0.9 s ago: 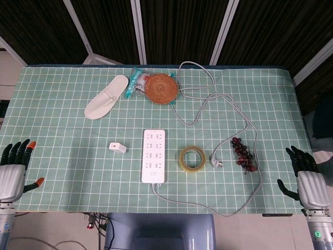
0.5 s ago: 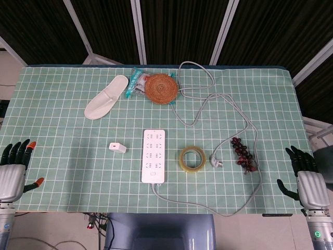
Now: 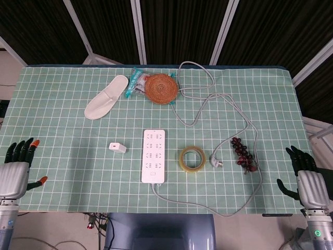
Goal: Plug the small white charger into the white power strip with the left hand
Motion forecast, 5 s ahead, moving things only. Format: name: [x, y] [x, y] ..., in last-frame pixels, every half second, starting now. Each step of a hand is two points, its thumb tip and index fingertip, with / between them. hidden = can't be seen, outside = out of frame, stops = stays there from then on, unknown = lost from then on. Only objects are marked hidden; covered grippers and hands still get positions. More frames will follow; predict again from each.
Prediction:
small white charger: [118, 148] [118, 148] [118, 148] [118, 148] [118, 148] [120, 145] [122, 138] [131, 131] hidden hidden hidden
left hand: [46, 178]/[38, 141] [79, 166]/[79, 132] [101, 159]/[104, 133] [114, 155]/[118, 136] [117, 155]/[120, 140] [120, 151]/[122, 139] [122, 143]/[124, 132] [130, 137]/[133, 126] [143, 139]/[147, 130] [148, 141]/[151, 133] [151, 143]/[155, 135]

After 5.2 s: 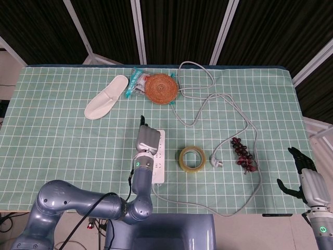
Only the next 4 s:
left hand: [152, 144]/[156, 136] [153, 145]/[156, 137] [154, 145]/[157, 138] [155, 147]/[158, 139] [157, 148]/[160, 140] [158, 150]/[162, 142] [159, 151]/[162, 143] [160, 151]/[163, 142] [162, 150]/[162, 128]

